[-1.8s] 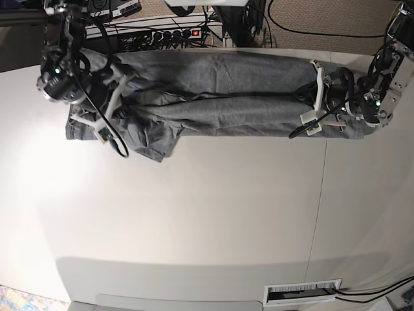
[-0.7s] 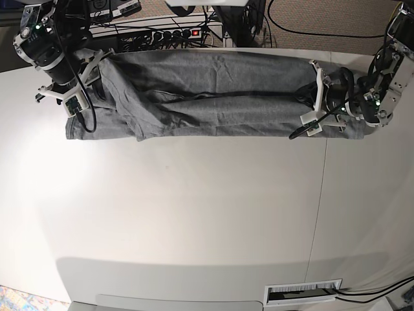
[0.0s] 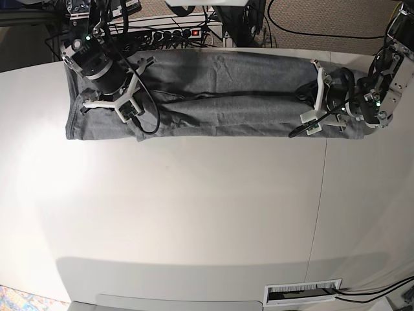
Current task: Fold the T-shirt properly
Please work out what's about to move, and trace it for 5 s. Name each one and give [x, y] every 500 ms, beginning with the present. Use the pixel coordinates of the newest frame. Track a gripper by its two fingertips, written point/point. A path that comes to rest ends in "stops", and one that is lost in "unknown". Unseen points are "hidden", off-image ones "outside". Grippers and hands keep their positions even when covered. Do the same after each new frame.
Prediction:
grey T-shirt: [212, 95] [216, 109] [210, 117] [205, 123] [204, 124] [204, 124] [204, 124] [202, 124] [201, 124] [191, 126] [178, 129]
robot's left gripper: [298, 97]/[297, 95] [308, 112]/[306, 109] [306, 126]/[304, 122] [371, 162]/[361, 158] [373, 133]/[365, 133] [360, 120]/[352, 120] [353, 130]/[346, 130] [339, 132]/[332, 132] [334, 130]/[333, 130] [296, 152]/[295, 150] [238, 143]/[237, 141]
robot's right gripper: [137, 106]/[137, 107] [136, 120]/[135, 120] [135, 141]/[135, 141] [122, 141]/[121, 141] [120, 140]/[120, 141] [120, 140]/[120, 140] [120, 140]/[120, 140] [120, 140]/[119, 140] [120, 140]/[120, 140] [137, 140]/[137, 140] [140, 140]/[139, 140]

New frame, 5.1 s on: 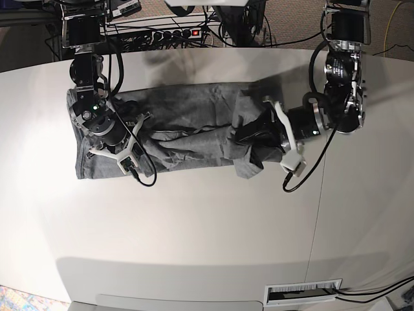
robot's left gripper: [239, 144]/[238, 142] [246, 149]/[236, 139] [251, 146]/[251, 145] [261, 137]/[261, 137] stops
robot's right gripper: [140, 140]/[139, 140] [140, 140]/[139, 140] [133, 139]/[133, 139] [77, 133]/[76, 133] [71, 123]/[57, 126] [70, 107]/[58, 107] [68, 121]/[56, 121] [67, 121]/[55, 121] [72, 127]/[51, 126] [94, 124]/[73, 124] [95, 123]/[78, 120]

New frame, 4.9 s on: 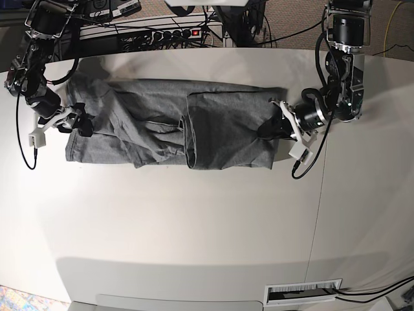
grey T-shirt: [173, 124] [174, 124] [175, 124] [170, 129] [176, 131] [202, 130] [220, 129] [225, 131] [227, 131] stops
robot's left gripper: [262, 136]/[262, 136] [262, 137]/[262, 136] [262, 137]/[262, 136] [256, 133]/[256, 133] [252, 127]/[252, 126] [252, 126]/[252, 125] [253, 125]/[253, 125] [255, 125]/[255, 125] [268, 130]/[268, 130] [289, 133]/[289, 132] [237, 114]/[236, 113]
robot's right gripper: [94, 124]/[76, 121] [110, 123]/[94, 120] [106, 117]/[105, 116] [92, 134]/[91, 134] [105, 152]/[103, 152] [193, 149]/[191, 150] [238, 140]/[236, 142] [266, 131]/[259, 138] [274, 144]/[268, 151] [213, 170]/[206, 175] [197, 177]/[197, 178]

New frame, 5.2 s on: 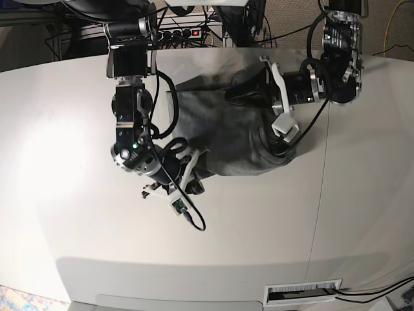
grey T-shirt: [228, 129] [228, 128] [236, 130] [255, 135] [255, 138] [259, 142] [265, 146] [267, 148] [270, 149] [299, 159] [324, 170]
robot's left gripper: [227, 100]/[227, 100] [219, 88]/[219, 87] [259, 96]/[258, 95] [289, 136]/[289, 135] [299, 160]/[299, 160] [317, 184]/[317, 183] [321, 196]/[321, 196] [282, 162]/[281, 161] [263, 152]/[263, 152] [300, 152]/[300, 152] [331, 171]/[331, 170]
robot's right gripper: [199, 183]/[199, 183] [212, 175]/[211, 175] [188, 153]/[188, 154] [201, 123]/[201, 123] [200, 110]/[200, 111] [197, 109]/[196, 109] [197, 113]/[196, 113] [198, 129]/[198, 130] [160, 151]/[160, 152] [148, 154]/[148, 154] [148, 154]/[148, 154]

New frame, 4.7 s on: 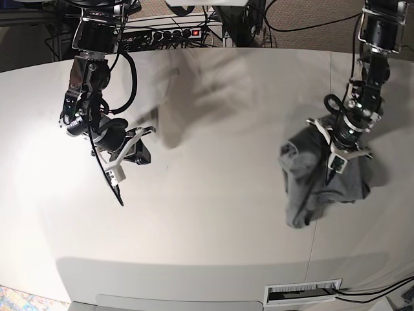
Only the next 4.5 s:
grey T-shirt: [323, 169] [324, 170] [326, 170] [336, 172] [343, 173] stops
robot's left gripper: [323, 164]/[323, 163] [318, 175]/[318, 174] [283, 164]/[283, 164] [305, 149]/[304, 149] [318, 148]/[317, 147] [303, 153]/[303, 153] [338, 104]/[338, 104] [345, 45]/[345, 45] outside outside
robot's right gripper: [148, 154]/[148, 154] [148, 154]/[148, 154] [148, 154]/[148, 154] [148, 153]/[148, 153] [146, 157]/[146, 157] [141, 144]/[141, 144] [131, 96]/[130, 96] [133, 26]/[133, 26] outside outside

